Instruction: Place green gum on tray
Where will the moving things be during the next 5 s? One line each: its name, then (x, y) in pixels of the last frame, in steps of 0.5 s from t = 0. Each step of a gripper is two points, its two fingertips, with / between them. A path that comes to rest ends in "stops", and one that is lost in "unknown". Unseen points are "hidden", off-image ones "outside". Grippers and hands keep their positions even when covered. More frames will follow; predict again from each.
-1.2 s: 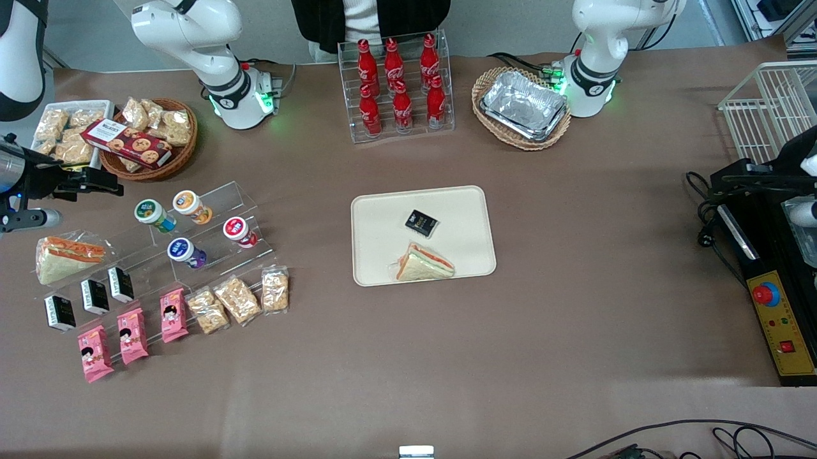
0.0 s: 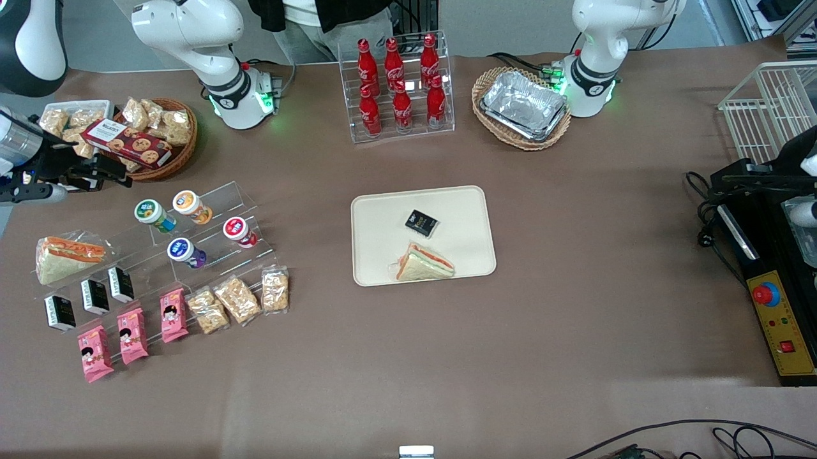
green gum bottle: (154, 215) (154, 215) (154, 215) (154, 215) (154, 215) (154, 215) (143, 204) (121, 183) (148, 165) (266, 167) (341, 191)
gripper: (92, 188)/(130, 184) (99, 193)/(136, 190) (114, 209)/(149, 207) (125, 216)/(159, 215) (129, 216)/(163, 215) (141, 216)/(166, 216) (143, 216)/(163, 216) (101, 187)/(124, 186) (127, 159)/(151, 160) (248, 155)/(272, 160) (333, 182)/(353, 189)

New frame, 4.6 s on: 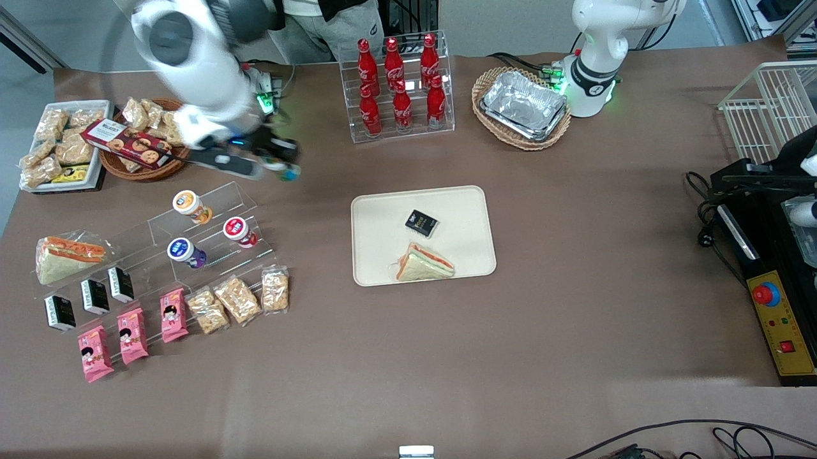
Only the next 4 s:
green gum bottle: (282, 167) (348, 195) (370, 210) stops
gripper: (266, 158)/(289, 164) (336, 187)/(356, 194) (361, 204)/(379, 211) (363, 208)/(381, 215) (365, 208)/(383, 216) (353, 206)/(382, 219) (290, 200)/(325, 212) (148, 221)/(188, 226) (55, 226)/(100, 225)

